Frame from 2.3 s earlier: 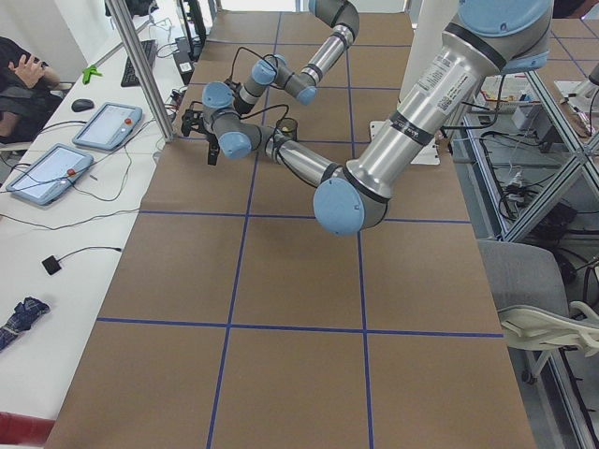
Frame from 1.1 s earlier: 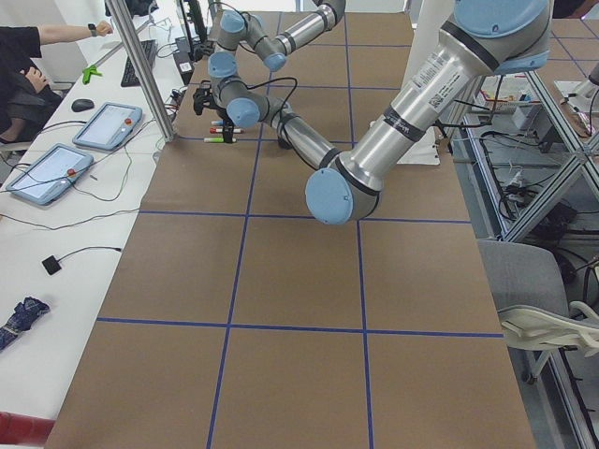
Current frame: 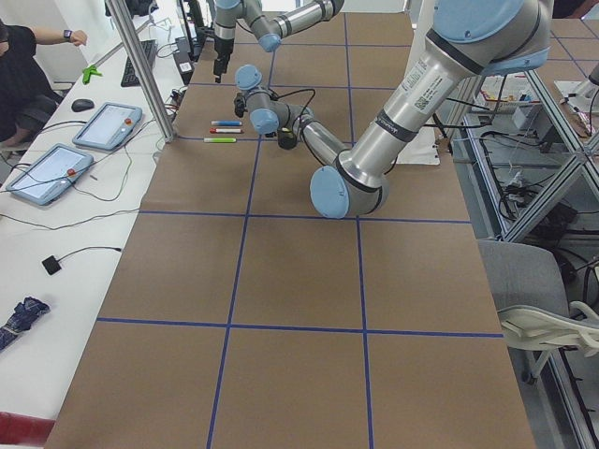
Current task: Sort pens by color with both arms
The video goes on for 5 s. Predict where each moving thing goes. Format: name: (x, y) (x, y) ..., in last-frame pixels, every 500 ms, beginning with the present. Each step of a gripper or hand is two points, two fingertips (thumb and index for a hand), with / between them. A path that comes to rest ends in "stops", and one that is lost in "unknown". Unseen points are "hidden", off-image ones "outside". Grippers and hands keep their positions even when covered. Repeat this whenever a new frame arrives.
hand (with wristwatch) on the right: (80, 44)/(86, 43) (45, 79)/(49, 82) (21, 103)/(23, 109) outside outside outside outside outside outside outside outside
robot's left gripper: (274, 135)/(277, 115) (279, 135)/(281, 118) (284, 135)/(286, 120) (285, 137)/(288, 125) (286, 136)/(288, 126) (286, 134)/(287, 125) (283, 133)/(285, 125) (282, 133)/(283, 126) (283, 131)/(283, 127) (282, 124)/(283, 121) (274, 112)/(275, 108)

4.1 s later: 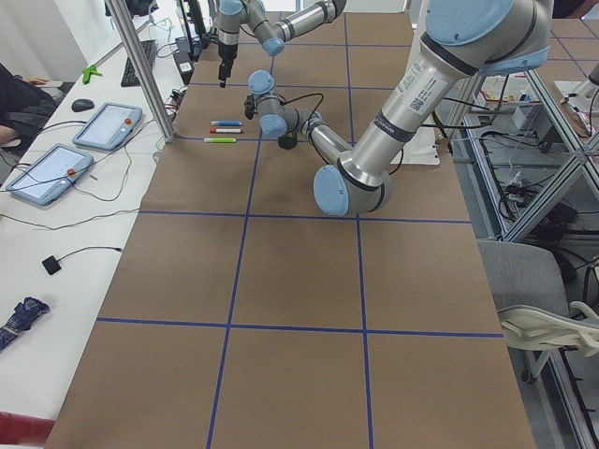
yellow marker pen: hidden hidden hidden hidden hidden (211, 112) (212, 122) (213, 133) (215, 144) stops
hand (with wristwatch) on the right: outside outside outside outside outside outside outside outside (54, 87)/(65, 86) (47, 82)/(57, 81) (38, 76)/(47, 75)
robot's left gripper: (283, 130)/(283, 126) (282, 122)/(282, 118) (271, 108)/(272, 104) (247, 93)/(247, 88) (210, 92)/(211, 87) (217, 107)/(217, 103) (216, 123)/(215, 119) (213, 129)/(212, 125) (216, 136)/(215, 130) (217, 133)/(219, 119) (196, 129)/(203, 113)
robot's right gripper: (223, 88)/(228, 79) (224, 88)/(228, 79) (222, 83)/(227, 74) (222, 63)/(230, 55) (231, 52)/(238, 44) (244, 36)/(248, 27) (252, 29)/(256, 19) stops

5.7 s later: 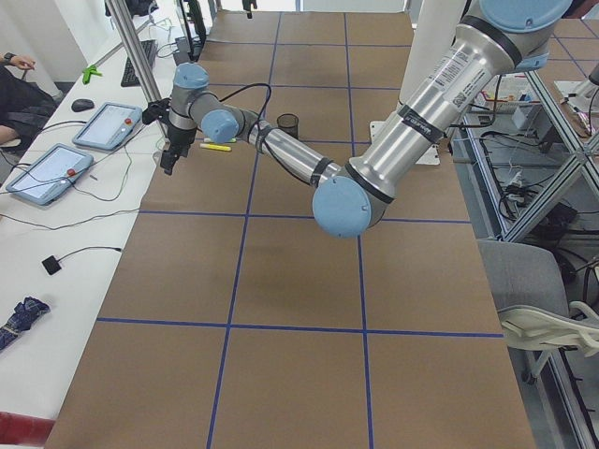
hand (with wristwatch) on the right: (26, 68)/(34, 67) (29, 70)/(37, 71) (31, 72)/(41, 75) (33, 74)/(43, 76) (35, 75)/(45, 77) (38, 77)/(48, 80) (45, 81)/(54, 85) (50, 84)/(59, 89) (52, 87)/(59, 90) (37, 78)/(43, 81) (19, 68)/(26, 70)
robot's left gripper: (169, 172)/(183, 156) (186, 215)/(208, 198) (198, 293)/(217, 268) (201, 338)/(215, 303) (210, 329)/(221, 293) (236, 345)/(244, 308) (243, 352)/(251, 315) (241, 349)/(249, 312) stops
robot's right gripper: (251, 20)/(256, 11) (257, 21)/(262, 13) (274, 15)/(277, 8) (289, 8)/(292, 1) (299, 7)/outside stops

